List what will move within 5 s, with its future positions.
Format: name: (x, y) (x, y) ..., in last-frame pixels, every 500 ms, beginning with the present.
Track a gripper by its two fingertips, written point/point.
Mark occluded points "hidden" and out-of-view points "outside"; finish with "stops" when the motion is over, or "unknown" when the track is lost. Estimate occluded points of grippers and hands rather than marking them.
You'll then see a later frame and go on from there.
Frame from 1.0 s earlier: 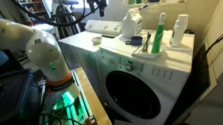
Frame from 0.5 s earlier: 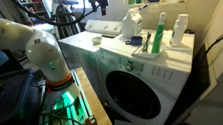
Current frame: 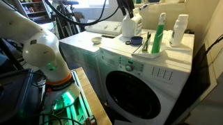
black pen: (147, 40) (147, 40) (147, 40) (147, 40) (147, 40) (147, 40) (147, 41) (143, 27) (138, 15) (134, 26) (138, 30)
gripper: (133, 18)/(126, 16) (142, 29)/(137, 27) (143, 32)/(140, 29) (145, 42)/(145, 38) (150, 38)/(151, 34) (151, 38)/(151, 35) (151, 37)/(151, 36) (154, 21)/(154, 20) (140, 7)/(139, 6) (136, 25)/(136, 24) (141, 28)/(141, 27)

